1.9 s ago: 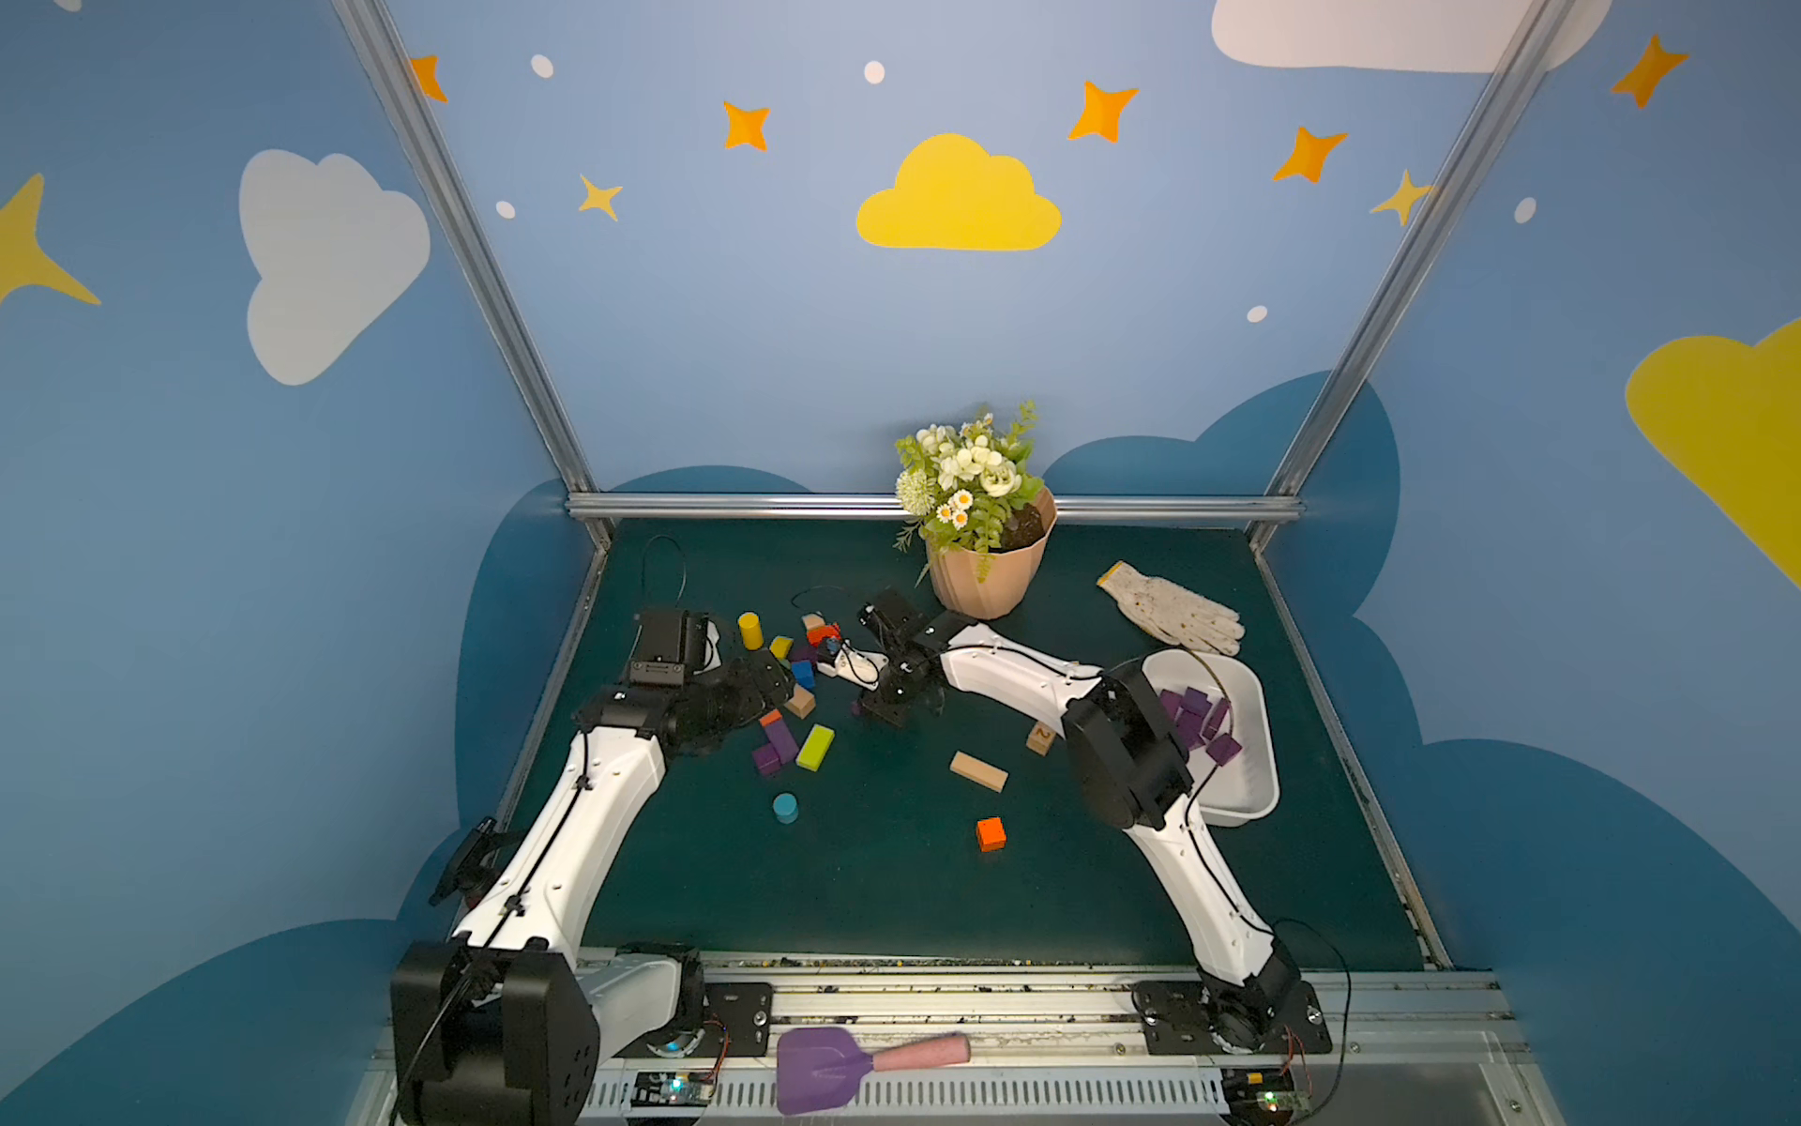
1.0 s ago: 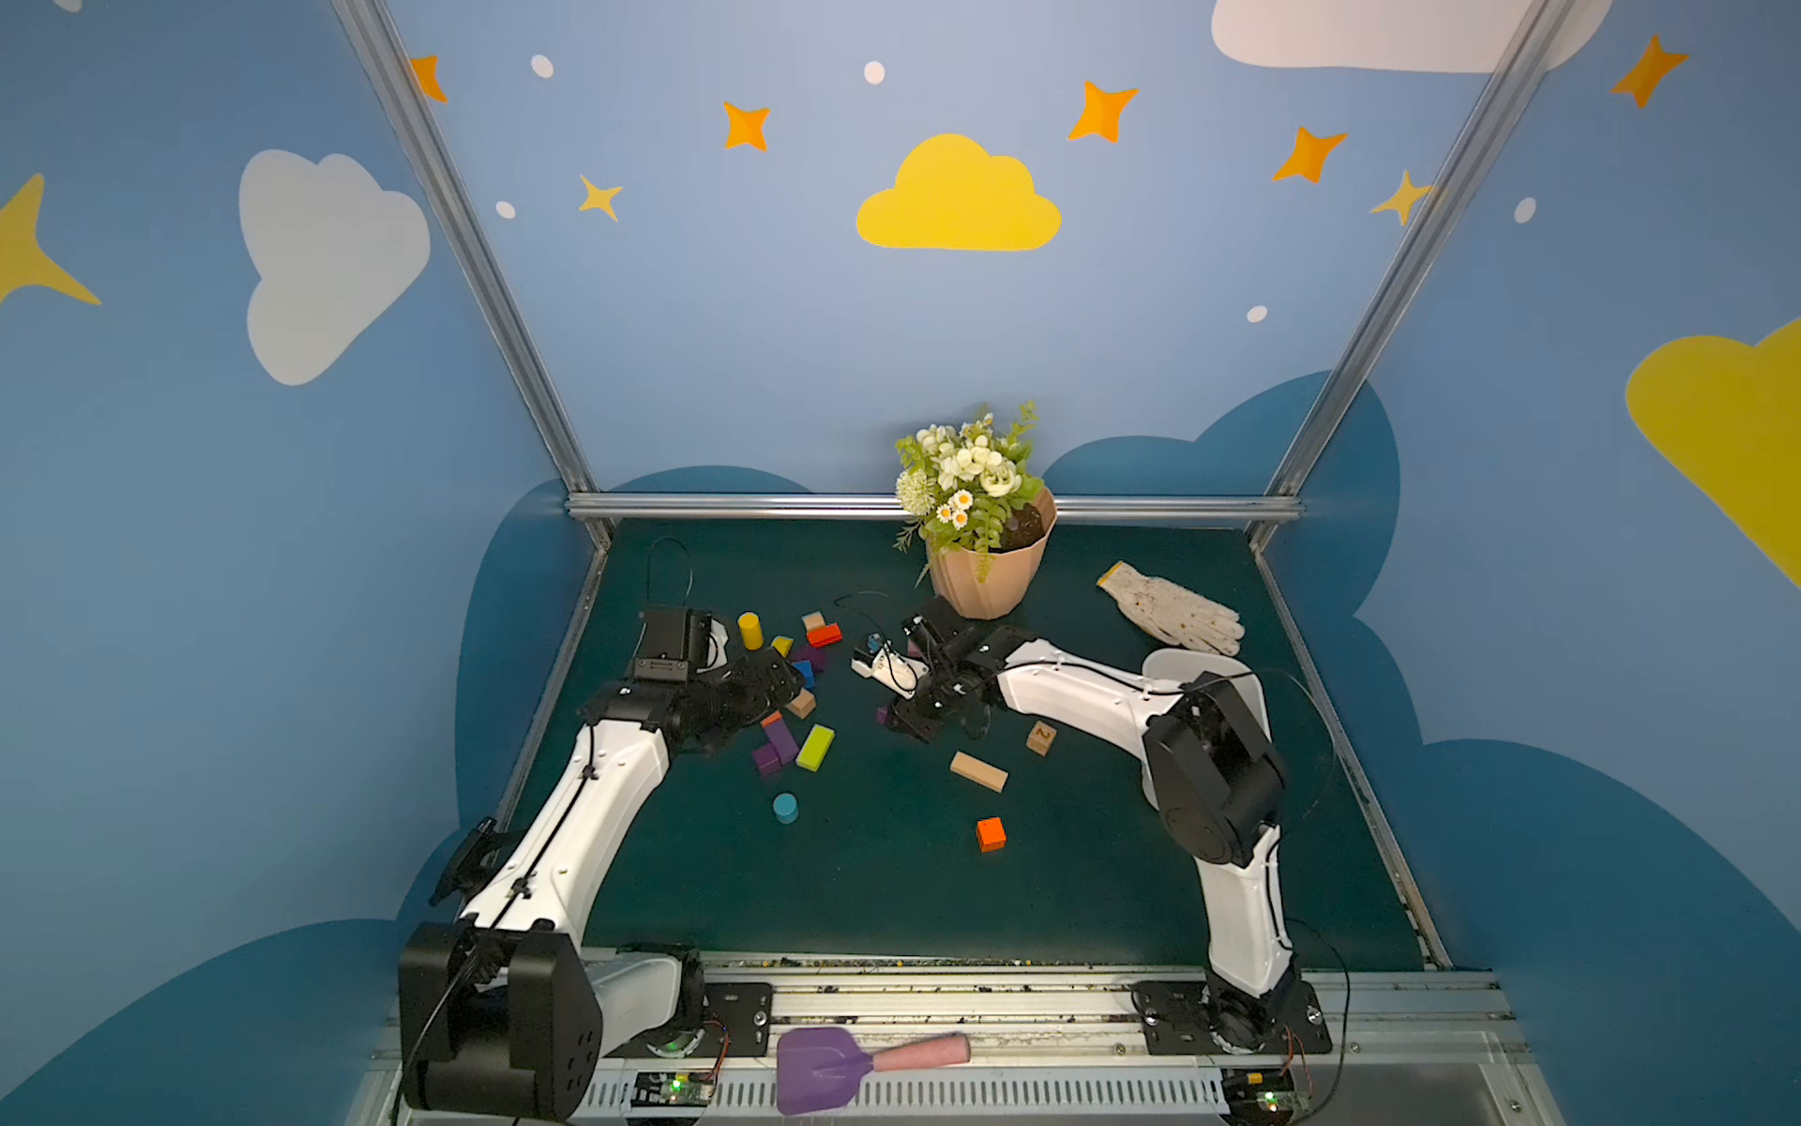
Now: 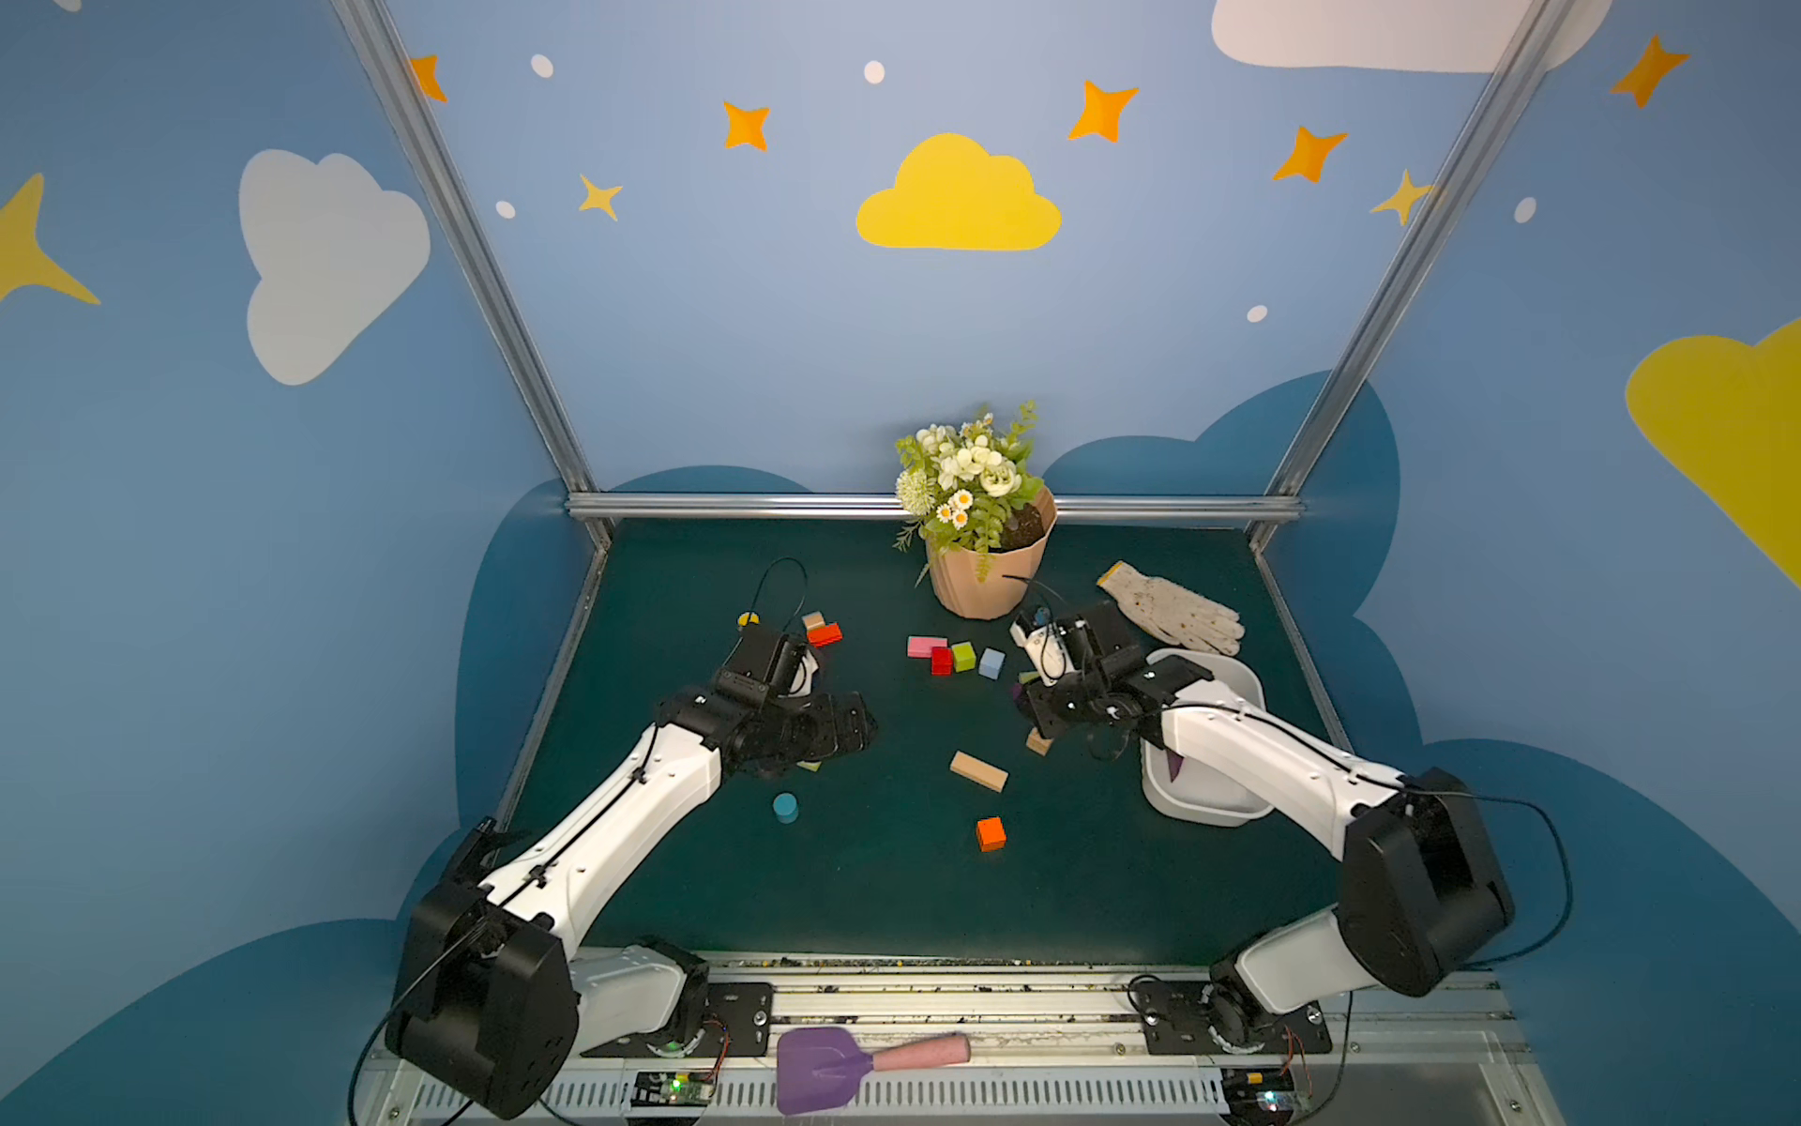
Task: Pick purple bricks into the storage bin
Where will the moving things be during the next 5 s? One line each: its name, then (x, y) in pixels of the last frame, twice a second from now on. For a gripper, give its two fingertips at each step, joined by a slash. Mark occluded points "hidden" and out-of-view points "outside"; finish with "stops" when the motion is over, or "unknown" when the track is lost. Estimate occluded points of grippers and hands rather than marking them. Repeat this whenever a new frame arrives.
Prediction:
left gripper: (872, 738)/(867, 707) (884, 760)/(884, 721) (891, 777)/(893, 736) (893, 787)/(899, 745) (896, 791)/(904, 749) (898, 791)/(906, 749) (898, 791)/(906, 749) (894, 793)/(903, 749) (887, 794)/(896, 748) (879, 794)/(890, 746) (860, 763)/(867, 717)
right gripper: (1024, 721)/(1022, 695) (1098, 707)/(1098, 684) (1157, 707)/(1159, 684) (1187, 719)/(1192, 697) (1202, 736)/(1208, 713) (1189, 753)/(1194, 731) (1178, 772)/(1184, 749) (1176, 783)/(1175, 754) (1177, 771)/(1177, 734) (1179, 748)/(1187, 706) (1144, 736)/(1153, 690)

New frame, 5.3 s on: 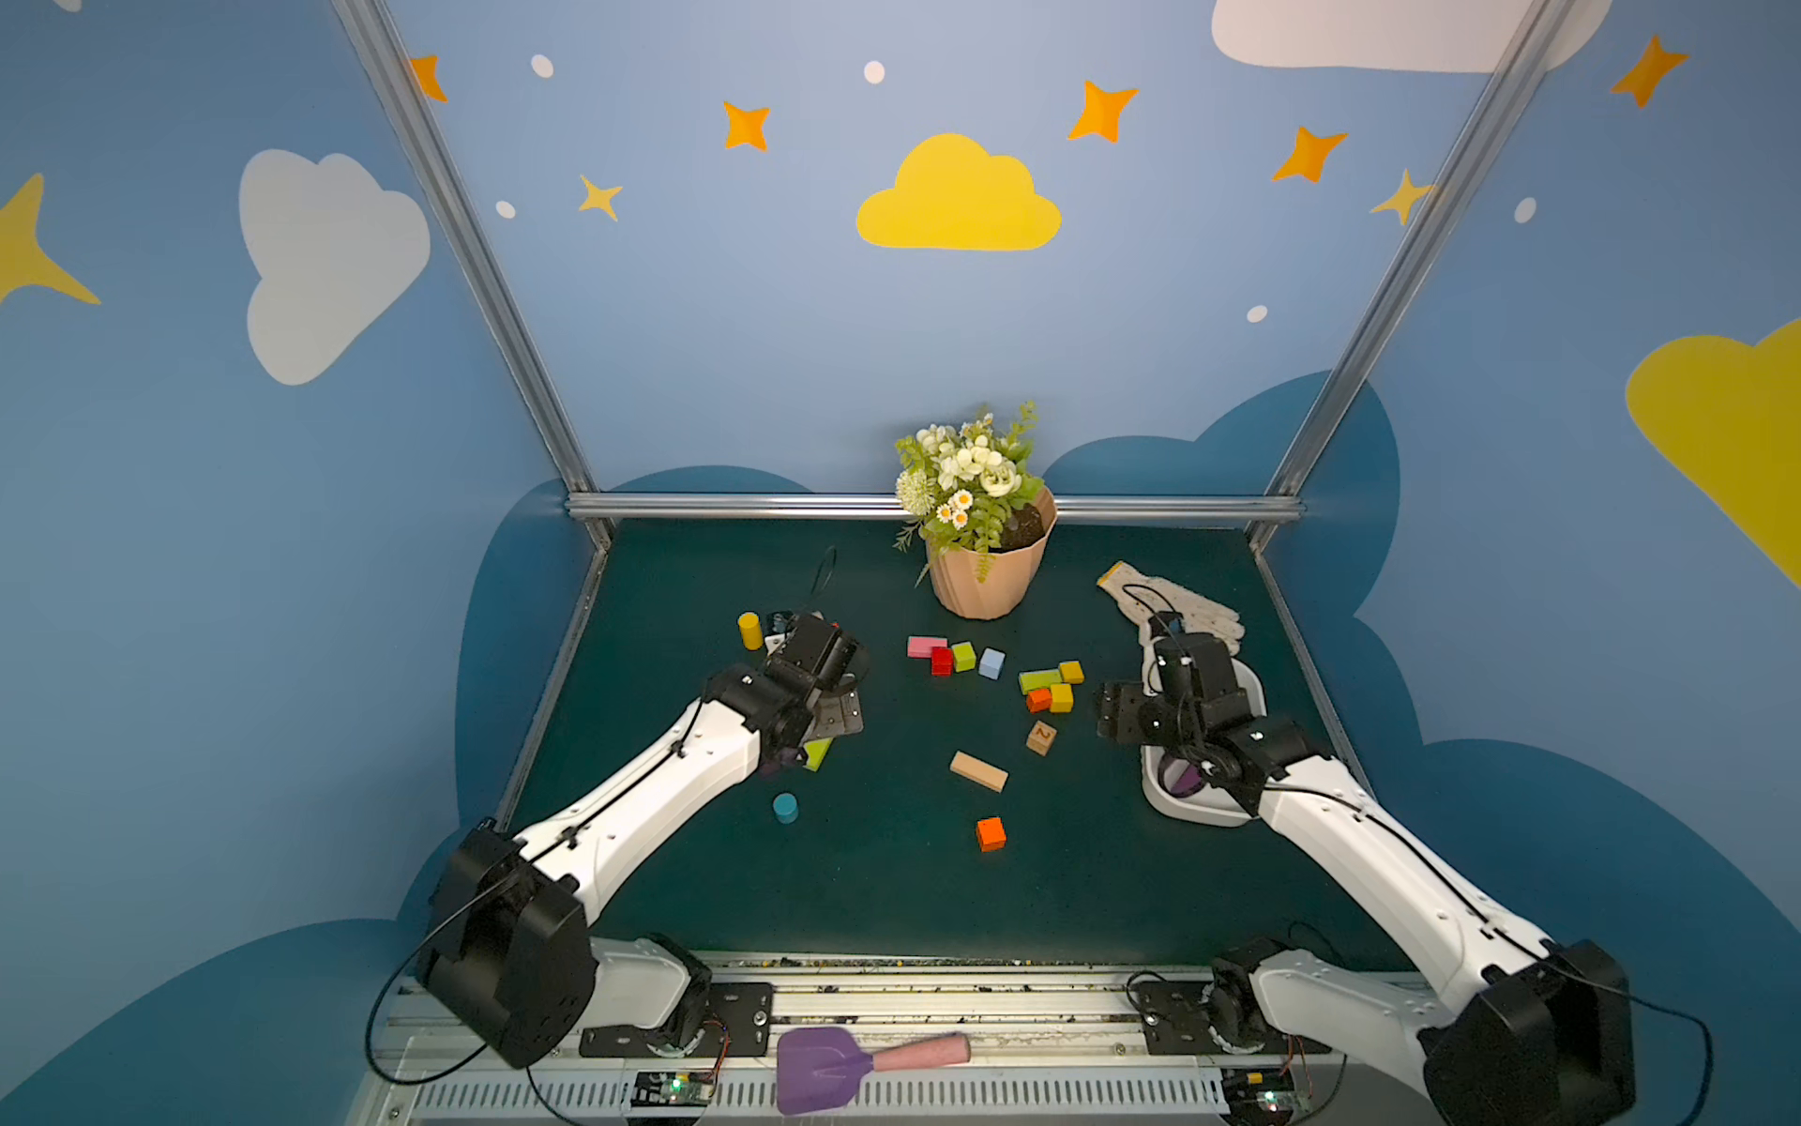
magenta-purple brick: (765, 760) (765, 760) hidden (765, 760) (765, 760) (765, 760) (766, 759) (780, 750) (836, 724) (874, 698) (901, 704)
left gripper: (853, 735)/(858, 698) (779, 754)/(810, 726) (762, 774)/(796, 746) (758, 777)/(792, 751) (757, 777)/(789, 752) (760, 774)/(782, 752) (761, 773)/(780, 751) (775, 761)/(791, 738) (827, 733)/(838, 710) (869, 707)/(874, 684) (895, 713)/(901, 690)
right gripper: (1100, 738)/(1106, 690) (1022, 777)/(1010, 729) (977, 804)/(961, 766) (969, 816)/(948, 781) (968, 819)/(946, 785) (968, 819)/(945, 785) (964, 816)/(942, 782) (953, 804)/(931, 773) (942, 793)/(917, 762) (934, 779)/(906, 751) (931, 765)/(900, 739)

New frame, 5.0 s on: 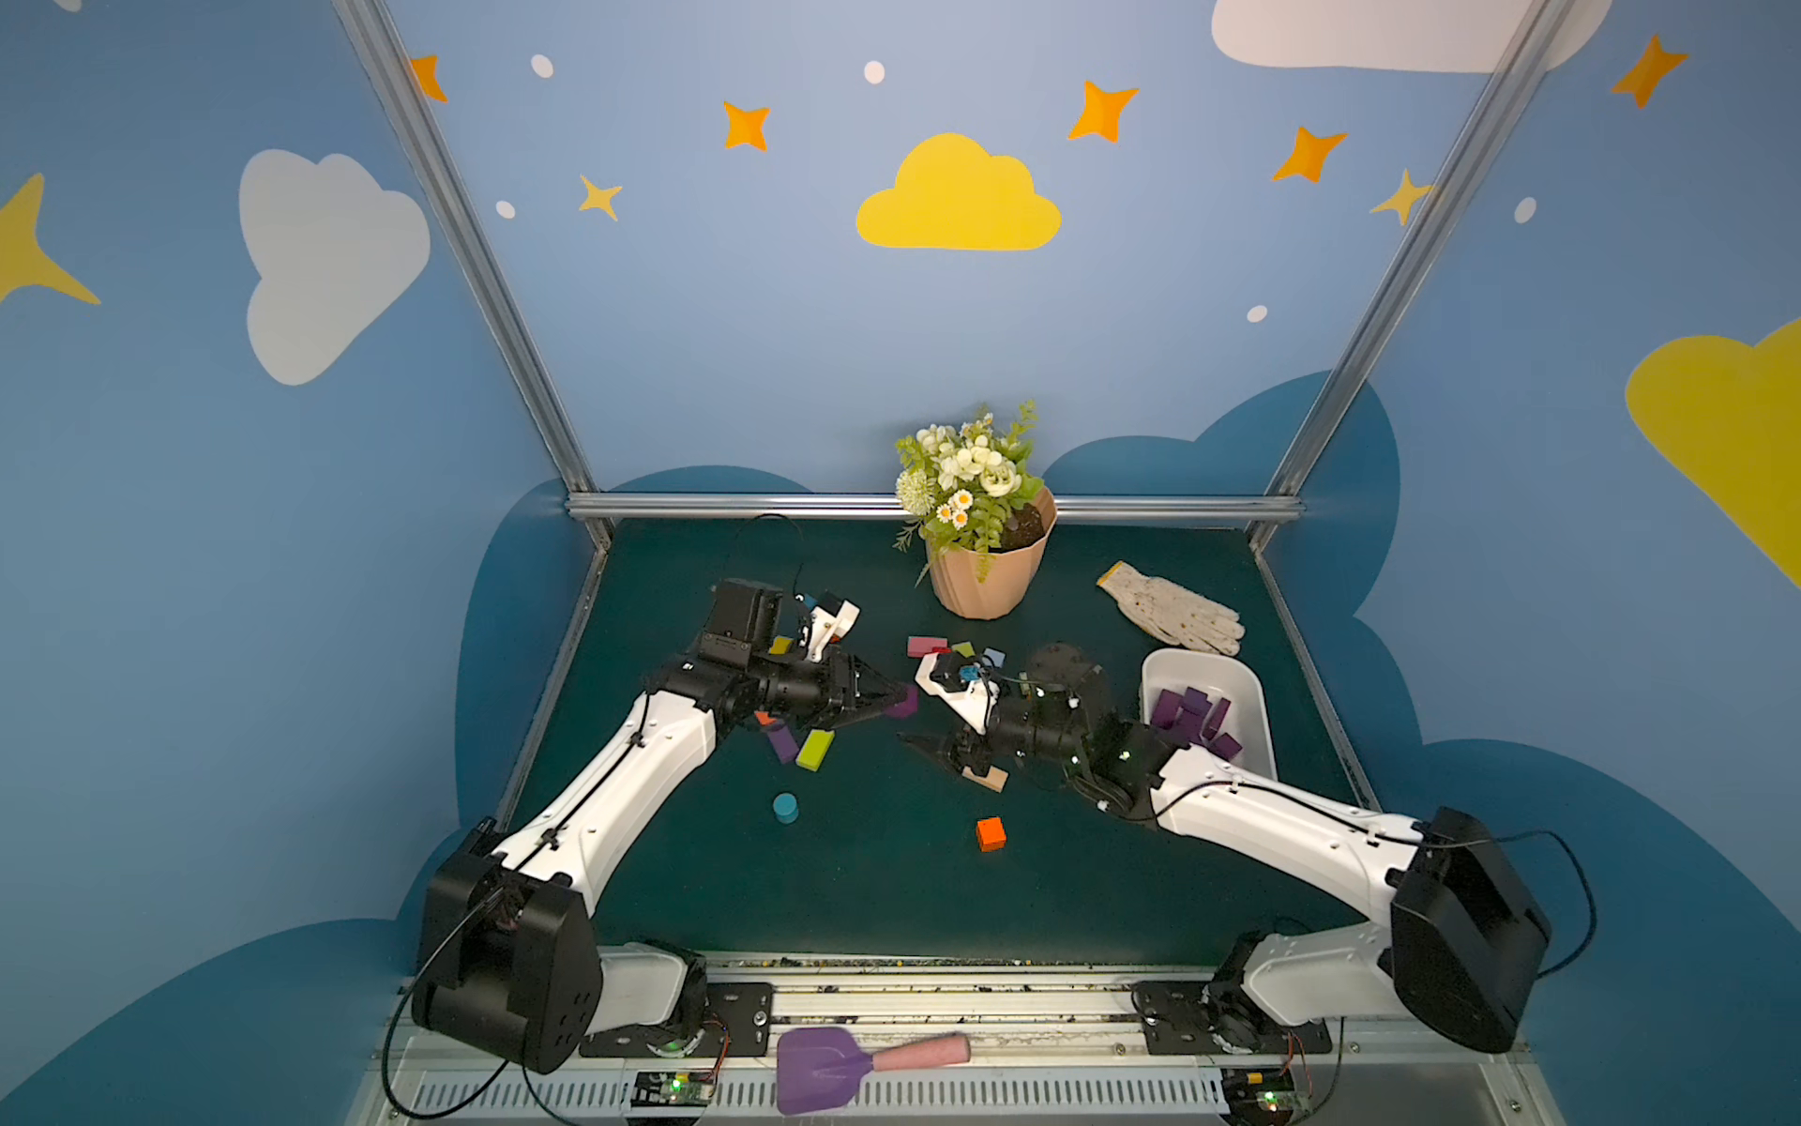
magenta-purple brick: (900, 704) (909, 709) (918, 712) (920, 712) (949, 705) (999, 692) hidden hidden hidden hidden (1182, 743)
left gripper: (895, 712)/(900, 690) (900, 718)/(906, 695) (908, 720)/(913, 700) (902, 727)/(903, 685) (887, 702)/(880, 661) (850, 704)/(841, 670) (833, 711)/(827, 670) (827, 711)/(822, 669) (824, 707)/(817, 665) stops
right gripper: (931, 766)/(900, 740) (931, 752)/(900, 726) (922, 735)/(912, 707) (918, 727)/(919, 704) (947, 722)/(952, 699) (996, 712)/(1005, 690) (1088, 717)/(1094, 692) (1157, 735)/(1165, 711) (1168, 749)/(1177, 721) stops

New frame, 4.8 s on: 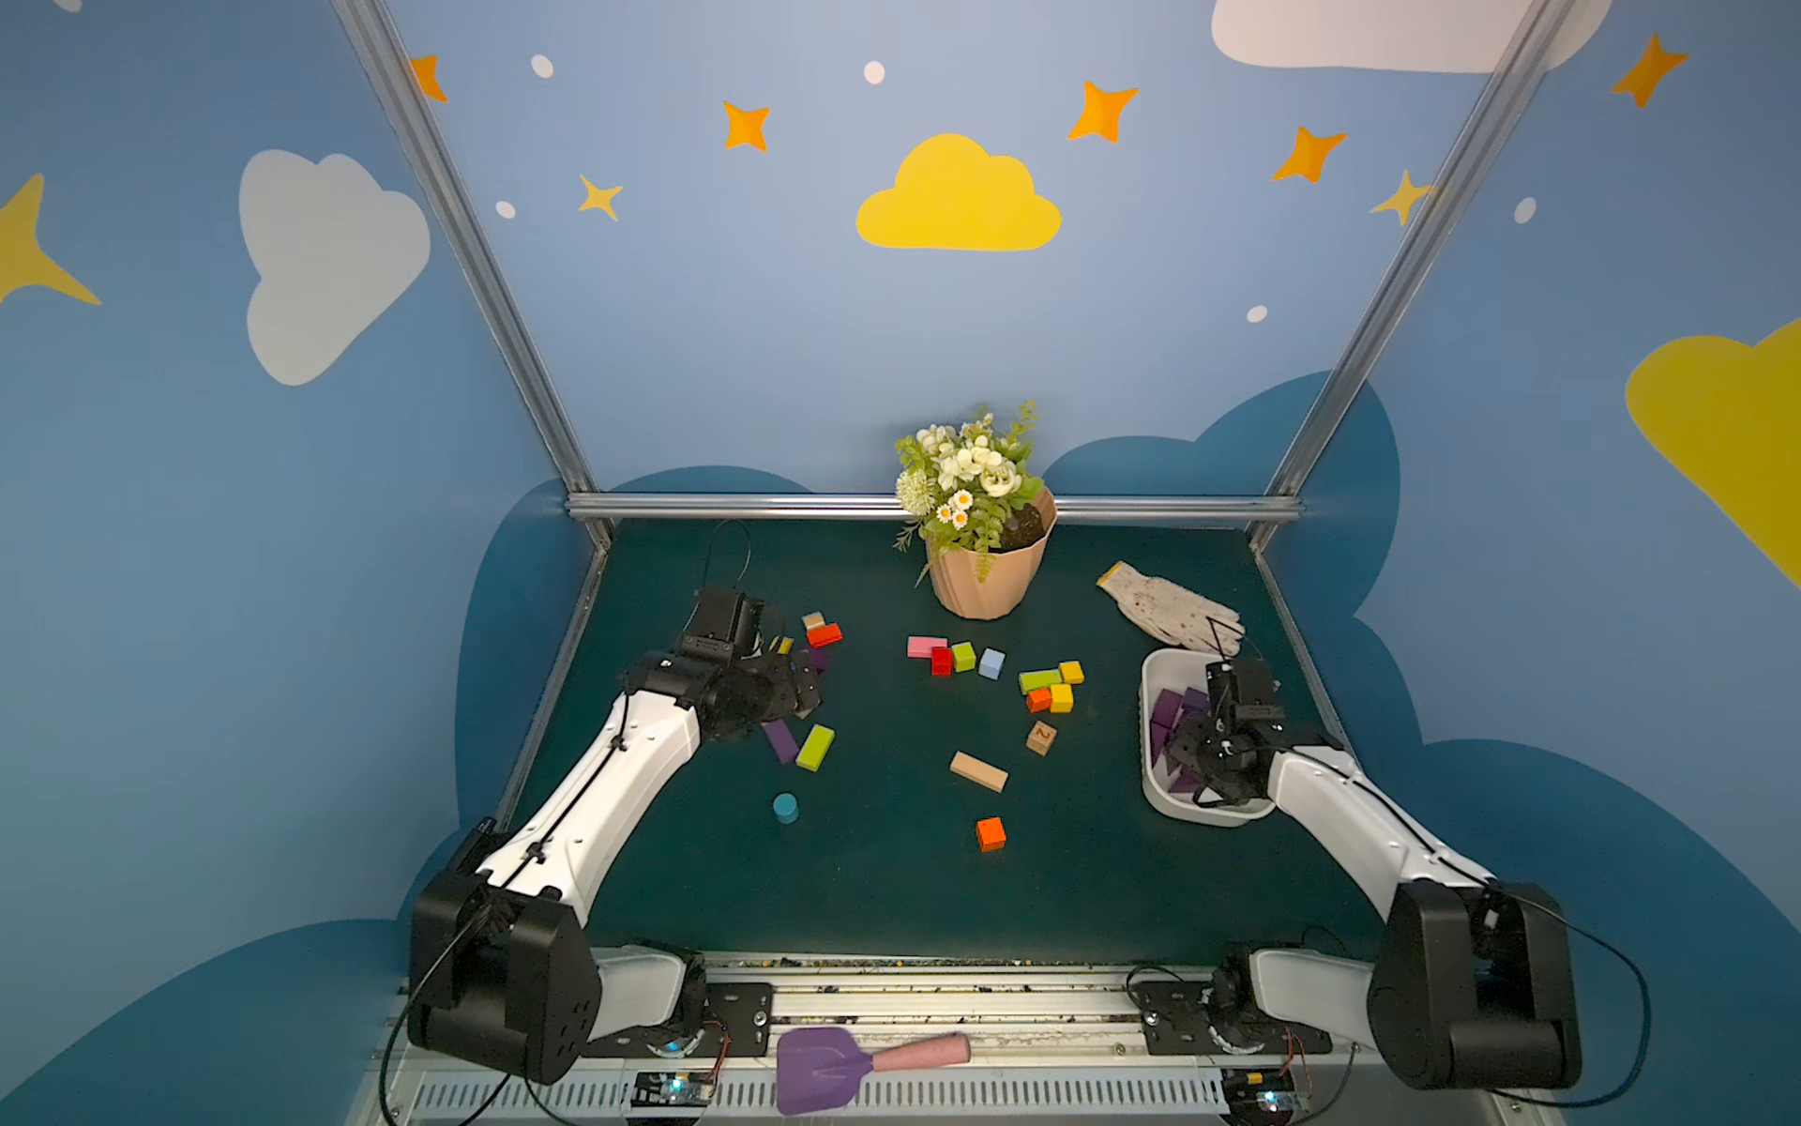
long purple brick: (779, 738) (779, 738) (779, 738) (779, 738) (779, 738) (779, 738) (779, 738) (782, 738) (791, 729) (807, 710) (826, 686)
left gripper: (816, 701)/(808, 662) (811, 698)/(800, 659) (786, 722)/(798, 689) (765, 745)/(797, 717) (764, 750)/(800, 725) (765, 747)/(800, 726) (767, 744)/(795, 728) (770, 742)/(792, 728) (776, 731)/(798, 717) (791, 710)/(812, 696) (810, 688)/(827, 670)
right gripper: (1174, 760)/(1185, 721) (1151, 738)/(1165, 694) (1083, 750)/(1084, 706) (1024, 764)/(1012, 723) (1004, 782)/(985, 747) (999, 788)/(979, 754) (999, 788)/(979, 754) (998, 788)/(978, 754) (990, 788)/(969, 753) (972, 786)/(947, 748) (936, 764)/(910, 725)

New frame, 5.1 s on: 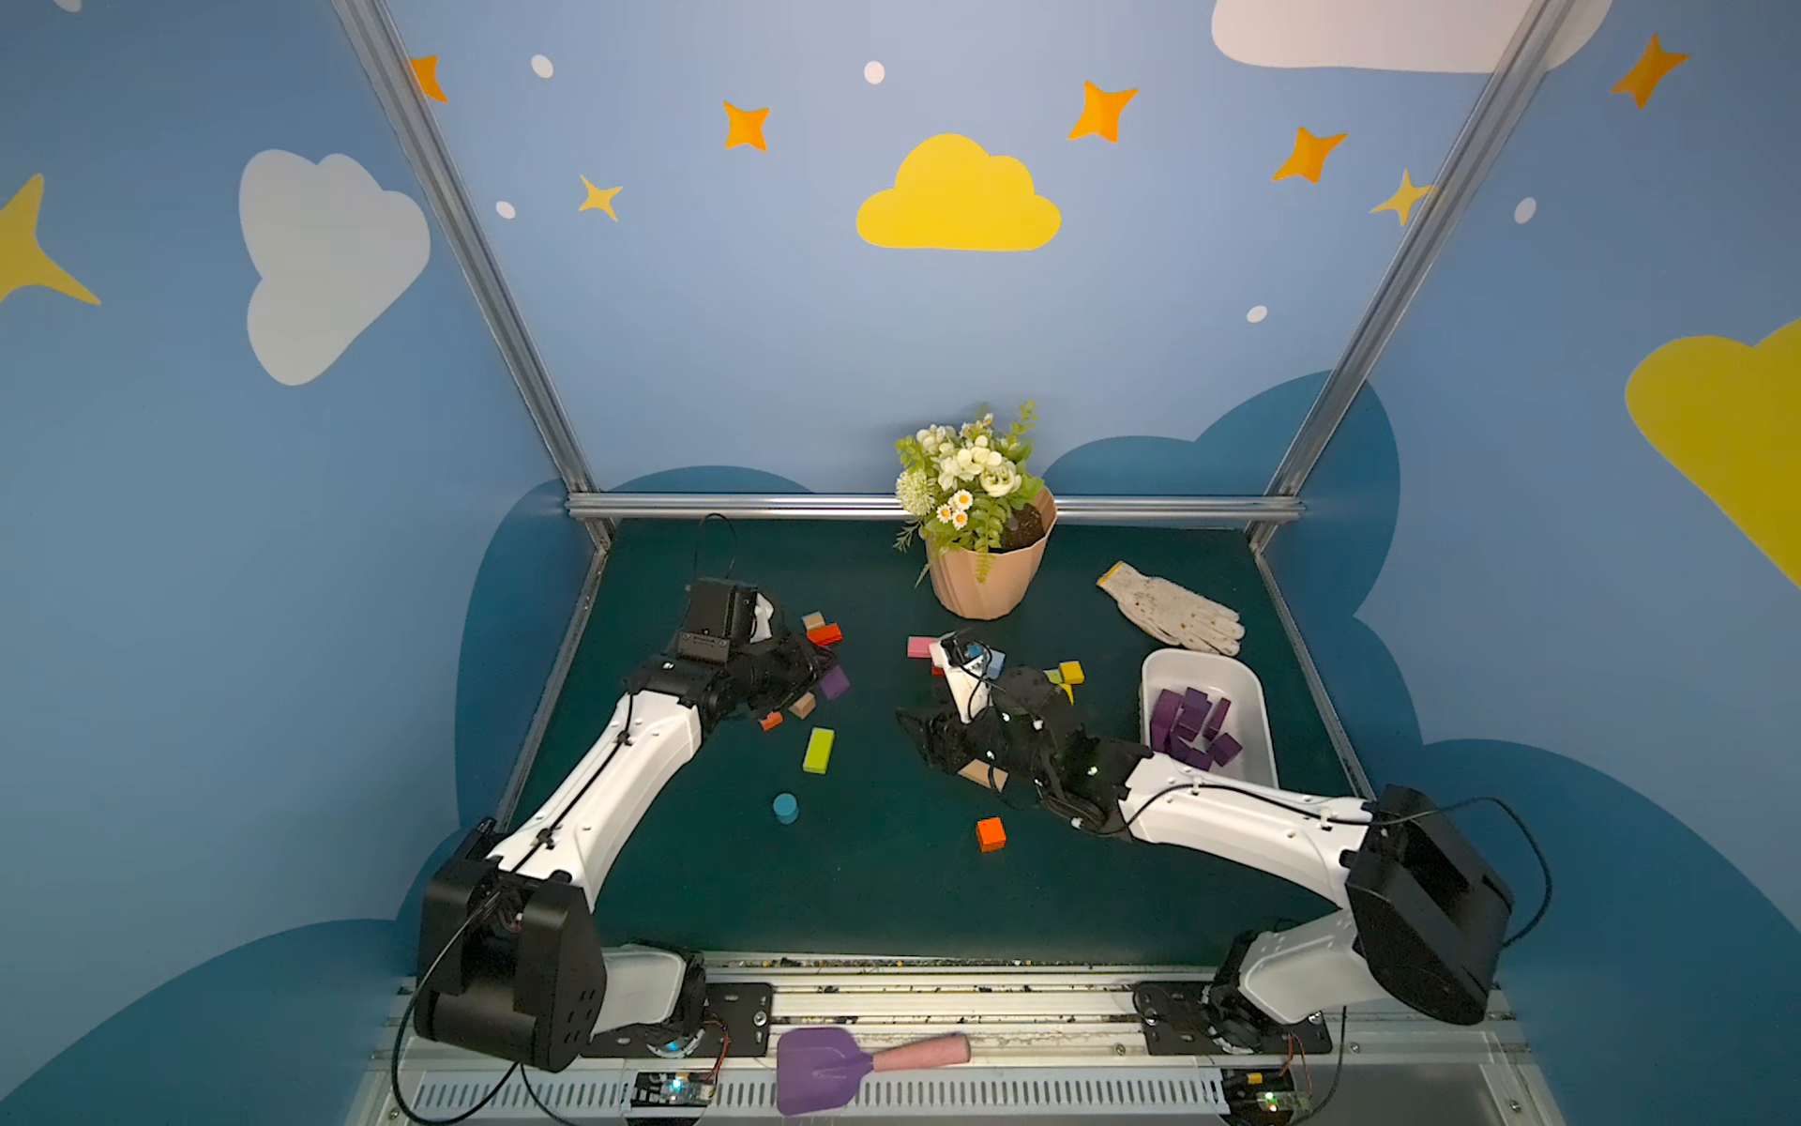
long purple brick: (830, 678) (830, 662) (830, 662) (830, 662) (830, 662) (830, 662) (832, 662) (848, 660) (879, 656) (980, 661) (1093, 675)
left gripper: (813, 681)/(830, 662) (816, 664)/(830, 645) (814, 664)/(828, 645) (813, 664)/(827, 645) (813, 664)/(827, 645) (813, 664)/(827, 645) (813, 669)/(827, 631) (817, 668)/(827, 618) (824, 657)/(827, 614) (835, 648)/(825, 608) (836, 663)/(824, 629)
right gripper: (926, 757)/(900, 718) (920, 721)/(895, 678) (905, 724)/(878, 684) (885, 720)/(856, 685) (860, 708)/(837, 677) (844, 691)/(831, 666) (838, 681)/(836, 662) (851, 678)/(856, 662) (882, 678)/(893, 664) (978, 686)/(992, 672) (1085, 700)/(1101, 686)

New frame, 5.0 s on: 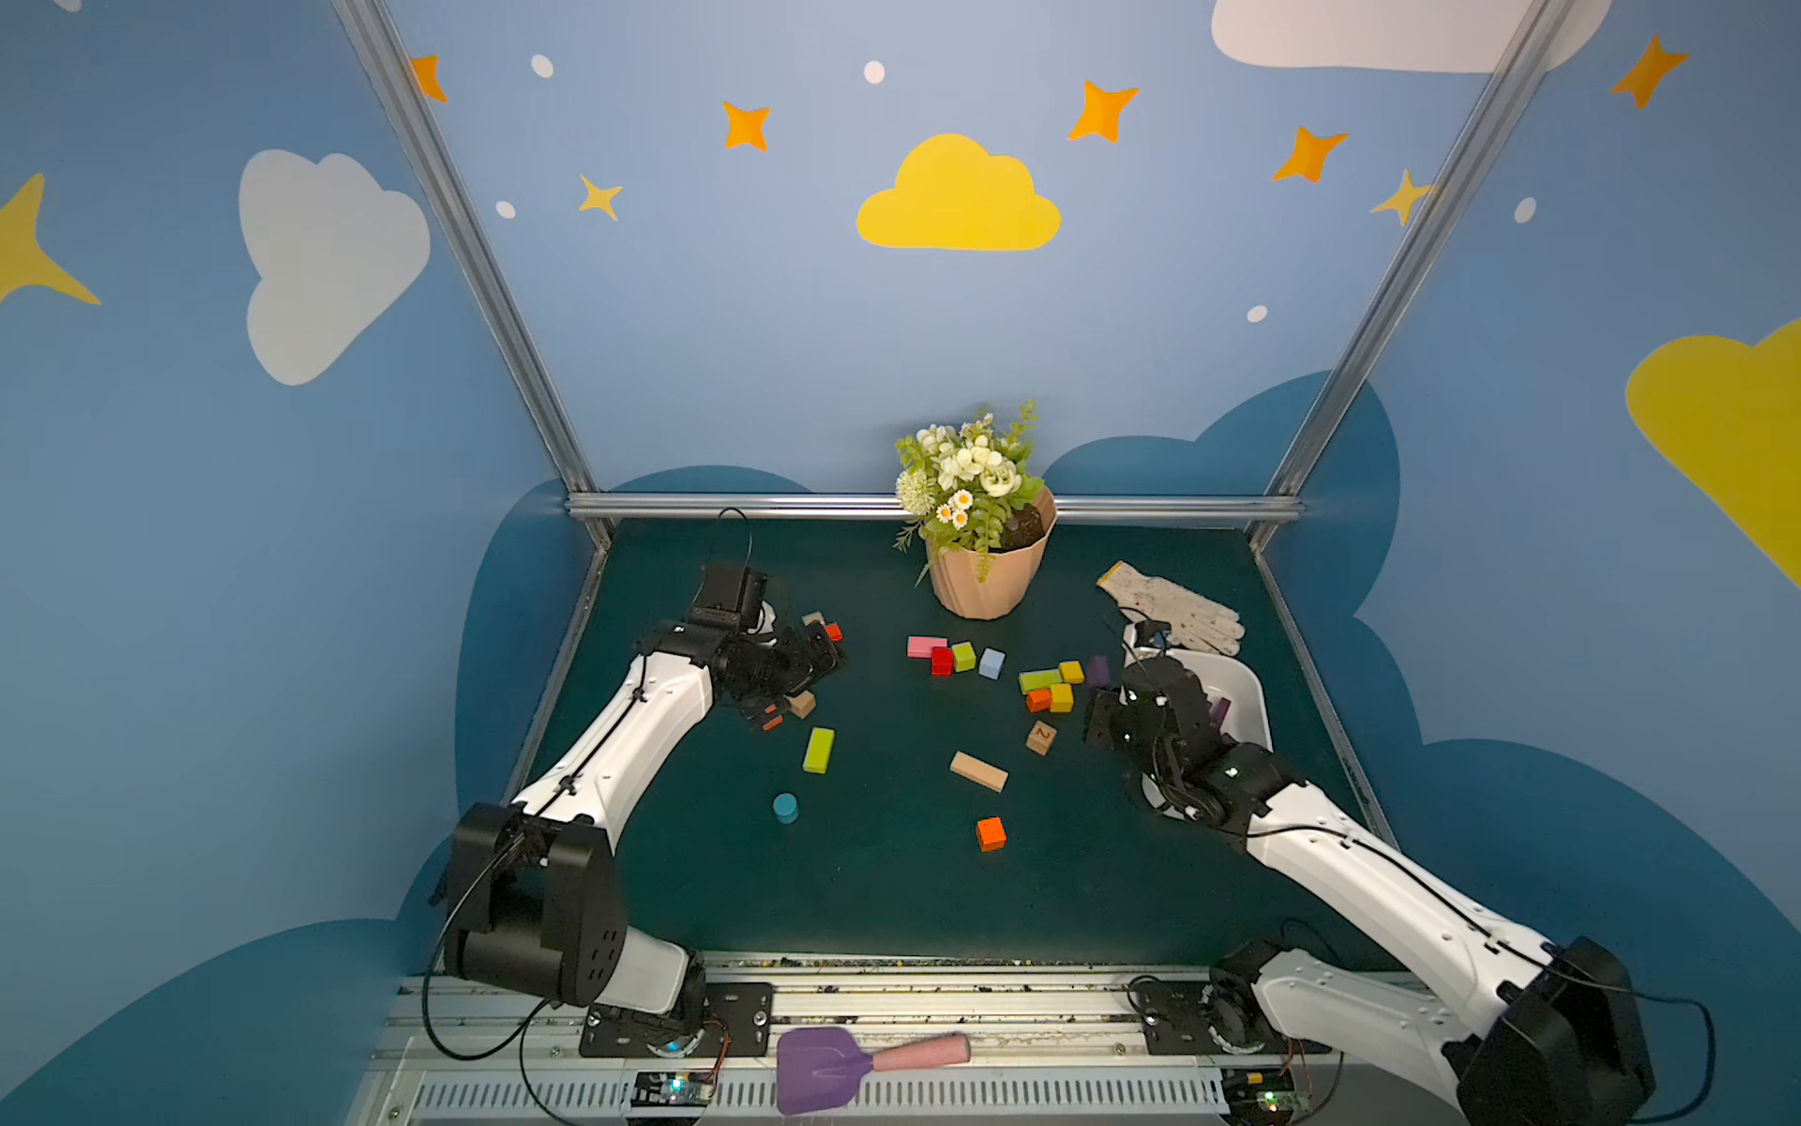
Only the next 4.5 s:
long purple brick: (1100, 676) (1193, 715) (1216, 722) (1215, 736) (1214, 749) (1212, 761) (1210, 766) (1210, 766) hidden hidden
right gripper: (1092, 701)/(1109, 687) (1176, 738)/(1193, 718) (1199, 744)/(1216, 725) (1200, 754)/(1216, 733) (1201, 763)/(1216, 741) (1202, 772)/(1216, 747) (1198, 777)/(1212, 735) (1165, 757)/(1175, 715) (1092, 761)/(1088, 715) (1072, 785)/(1067, 735)

